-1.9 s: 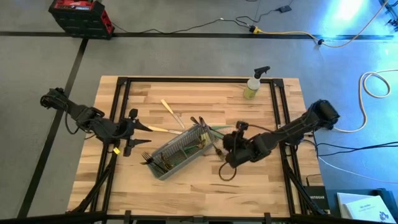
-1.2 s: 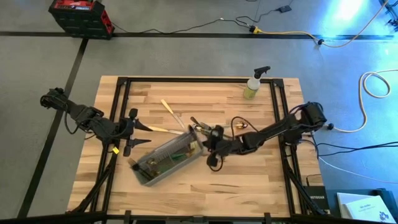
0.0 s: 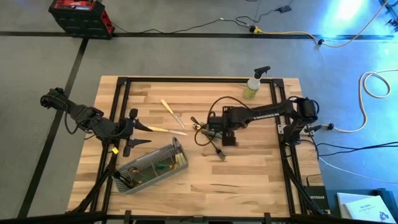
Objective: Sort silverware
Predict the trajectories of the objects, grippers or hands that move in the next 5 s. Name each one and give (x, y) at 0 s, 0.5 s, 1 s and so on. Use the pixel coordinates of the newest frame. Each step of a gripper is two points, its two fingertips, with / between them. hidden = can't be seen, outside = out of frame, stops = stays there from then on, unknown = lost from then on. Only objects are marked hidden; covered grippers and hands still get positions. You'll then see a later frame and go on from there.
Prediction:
green-handled gold spoon: hidden hidden (229, 126) (229, 126) (229, 127) (229, 127) (226, 128) (219, 137) (216, 144) (216, 147) (214, 148)
robot's left gripper: (153, 131)/(152, 140) (153, 132)/(152, 141) (154, 132)/(152, 141) (154, 132)/(152, 141) (154, 131)/(152, 140) (153, 131)/(152, 140) (154, 131)/(153, 140) (161, 130)/(160, 140) (189, 136)/(189, 143) (196, 146)/(195, 147) (196, 148)/(195, 148)
robot's right gripper: (225, 131)/(225, 124) (232, 130)/(232, 123) (235, 129)/(235, 125) (235, 128)/(235, 127) (230, 126)/(230, 125) (235, 129)/(234, 125) (235, 124)/(235, 124) (223, 139)/(223, 139) (220, 147)/(220, 147) (221, 149)/(221, 149) (219, 150)/(219, 150)

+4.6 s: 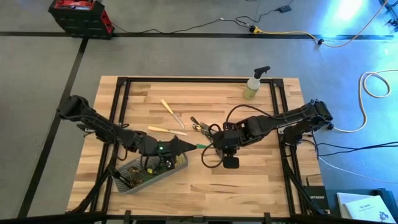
green-handled gold spoon: (216, 147) (214, 149) (218, 150) (218, 145) (219, 144) (216, 139) (215, 137) stops
robot's left gripper: (196, 147)/(195, 148) (196, 148)/(195, 148) (197, 148)/(196, 147) (197, 151)/(197, 147) (198, 147)/(198, 144) (199, 147)/(199, 143) (200, 145)/(200, 141) (201, 142)/(201, 138) (201, 142)/(201, 138) (201, 140)/(200, 138) (201, 138)/(200, 137)
robot's right gripper: (221, 150)/(221, 150) (219, 150)/(219, 150) (227, 150)/(227, 150) (222, 142)/(222, 142) (226, 145)/(226, 145) (221, 135)/(221, 135) (220, 137)/(220, 137) (218, 139)/(218, 139) (216, 138)/(216, 138) stops

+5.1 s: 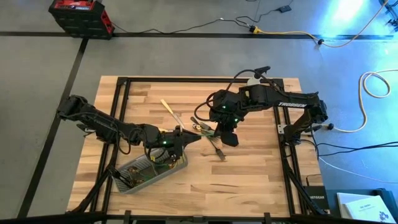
green-handled gold spoon: (213, 134) (213, 133) (205, 123) (195, 115) (180, 117) (177, 131) (177, 130) (179, 127) (189, 129) (180, 147) (171, 158)
robot's left gripper: (201, 138)/(200, 137) (200, 134)/(200, 134) (200, 133)/(200, 133) (184, 117)/(184, 117) (160, 122)/(160, 122) (159, 131)/(159, 132) (159, 131)/(159, 131) (157, 125)/(157, 132) (134, 92)/(139, 103) (127, 87)/(132, 98) (128, 87)/(132, 98)
robot's right gripper: (214, 136)/(214, 136) (213, 137)/(213, 136) (209, 133)/(206, 123) (218, 124)/(216, 109) (217, 127)/(220, 112) (196, 133)/(200, 124) (195, 132)/(195, 131) (202, 125)/(202, 125) (216, 123)/(216, 123) (199, 143)/(199, 143) (192, 151)/(192, 151)

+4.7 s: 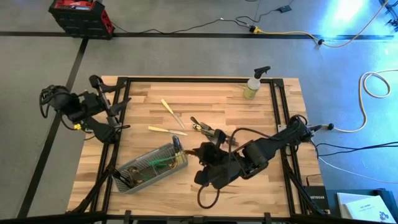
green-handled gold spoon: (173, 157) (170, 159) (155, 167) (146, 166) (146, 162) (151, 161) (155, 160) (160, 158) (163, 152) stops
robot's left gripper: (128, 87)/(132, 98) (128, 87)/(133, 98) (128, 88)/(133, 99) (129, 89)/(134, 100) (129, 89)/(134, 101) (131, 92)/(135, 103) (139, 114)/(139, 125) (149, 133)/(145, 144) (160, 148)/(156, 158) (164, 152)/(160, 161) (166, 153)/(164, 159)
robot's right gripper: (193, 150)/(193, 150) (191, 154)/(191, 154) (180, 162)/(180, 162) (172, 164)/(172, 164) (169, 164)/(169, 164) (173, 162)/(173, 162) (175, 162)/(175, 162) (182, 158)/(182, 158) (181, 156)/(181, 156) (181, 157)/(181, 157) (179, 158)/(179, 158)

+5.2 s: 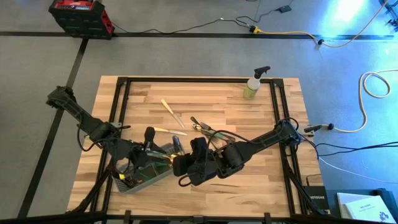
green-handled gold spoon: (162, 154) (162, 155) (161, 155) (158, 156) (156, 158) (156, 154) (152, 149) (152, 154) (157, 160) (166, 161) (169, 161)
robot's left gripper: (166, 153)/(164, 159) (166, 154)/(164, 158) (165, 154)/(165, 154) (164, 156)/(164, 156) (163, 158)/(163, 158) (162, 152)/(162, 152) (158, 148)/(158, 148) (159, 157)/(159, 157) (166, 161)/(166, 161) (177, 161)/(177, 161) (178, 160)/(178, 160)
robot's right gripper: (179, 158)/(179, 158) (180, 158)/(180, 158) (179, 158)/(179, 158) (176, 161)/(176, 160) (173, 158)/(181, 151) (186, 133)/(197, 124) (194, 132)/(205, 124) (185, 157)/(192, 145) (198, 176)/(199, 164) (214, 170)/(214, 166) (219, 173)/(219, 173)

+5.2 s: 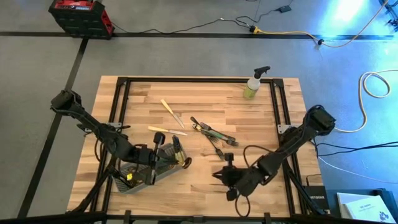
green-handled gold spoon: (169, 161) (164, 159) (164, 159) (164, 160) (164, 160) (164, 159) (163, 162) (162, 162) (161, 163) (159, 164) (158, 166)
robot's left gripper: (178, 163)/(178, 163) (175, 159)/(175, 159) (175, 159)/(175, 159) (174, 161)/(174, 161) (174, 161)/(174, 161) (174, 162)/(174, 162) (174, 165)/(174, 165) (174, 166)/(174, 166) (173, 166)/(173, 166) (173, 165)/(172, 169) (170, 169)/(169, 174)
robot's right gripper: (213, 176)/(213, 175) (206, 162)/(206, 162) (197, 159)/(197, 159) (194, 159)/(194, 159) (185, 162)/(185, 162) (181, 159)/(181, 159) (181, 163)/(181, 163) (181, 164)/(181, 164) (181, 164)/(181, 164) (181, 163)/(181, 163) (189, 171)/(189, 171)

